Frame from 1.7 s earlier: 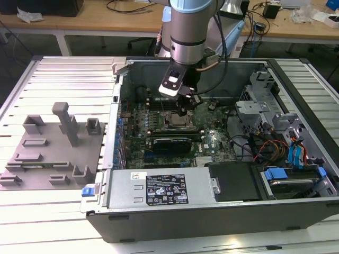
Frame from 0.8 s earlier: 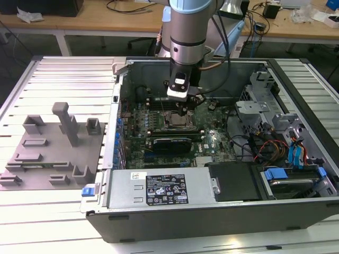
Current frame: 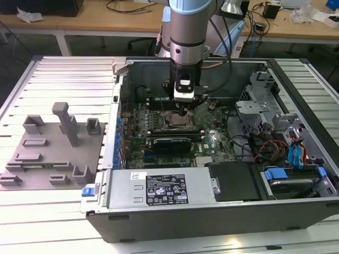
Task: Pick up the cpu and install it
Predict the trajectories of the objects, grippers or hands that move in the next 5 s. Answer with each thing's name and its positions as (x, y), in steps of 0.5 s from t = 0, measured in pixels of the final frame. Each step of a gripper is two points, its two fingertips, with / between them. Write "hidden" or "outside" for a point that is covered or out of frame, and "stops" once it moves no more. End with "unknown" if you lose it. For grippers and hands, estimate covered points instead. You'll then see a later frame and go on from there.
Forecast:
gripper: (182, 115)/(182, 115) (183, 115)/(182, 115) (183, 116)/(183, 116) (183, 116)/(183, 116) (183, 116)/(183, 116) (184, 117)/(184, 117) (184, 117)/(184, 117) (182, 118)/(182, 118) (177, 119)/(177, 119) stops

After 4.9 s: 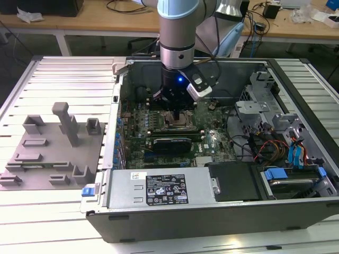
gripper: (176, 119)/(176, 119) (173, 119)/(172, 119) (172, 120)/(172, 120) (169, 120)/(169, 120) (169, 121)/(169, 121) (169, 121)/(168, 122) (168, 122)/(167, 122) (167, 122)/(167, 122) (168, 121)/(167, 121) (168, 121)/(167, 121) (168, 117)/(168, 117)

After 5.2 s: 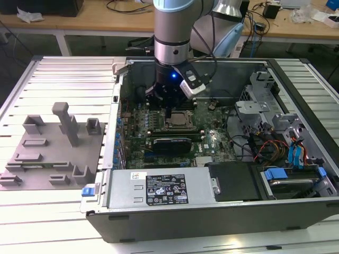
gripper: (168, 117)/(168, 117) (171, 117)/(170, 117) (178, 117)/(177, 117) (178, 116)/(178, 116) (179, 113)/(178, 113) (179, 113)/(179, 113) (179, 113)/(179, 113) (179, 112)/(179, 112) (179, 110)/(179, 110) stops

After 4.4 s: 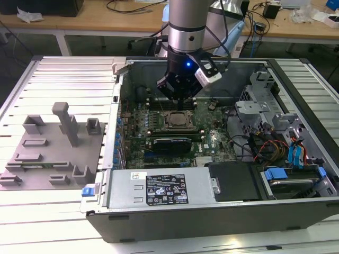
gripper: (179, 110)/(179, 110) (177, 110)/(177, 110) (171, 110)/(171, 110) (166, 110)/(166, 110) (158, 110)/(158, 110) (155, 106)/(155, 106) (154, 103)/(154, 103) (153, 101)/(153, 101) (154, 101)/(154, 101) (161, 101)/(160, 101) (168, 101)/(167, 101)

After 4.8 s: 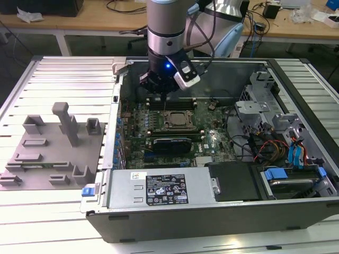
thin metal CPU socket lever: (165, 104) (167, 105) (170, 105) (173, 105) (175, 106) stops
gripper: (164, 101)/(164, 101) (168, 101)/(168, 101) (168, 102)/(168, 102) (169, 103)/(169, 103) (171, 104)/(171, 104) (172, 107)/(172, 107) (173, 108)/(173, 108) stops

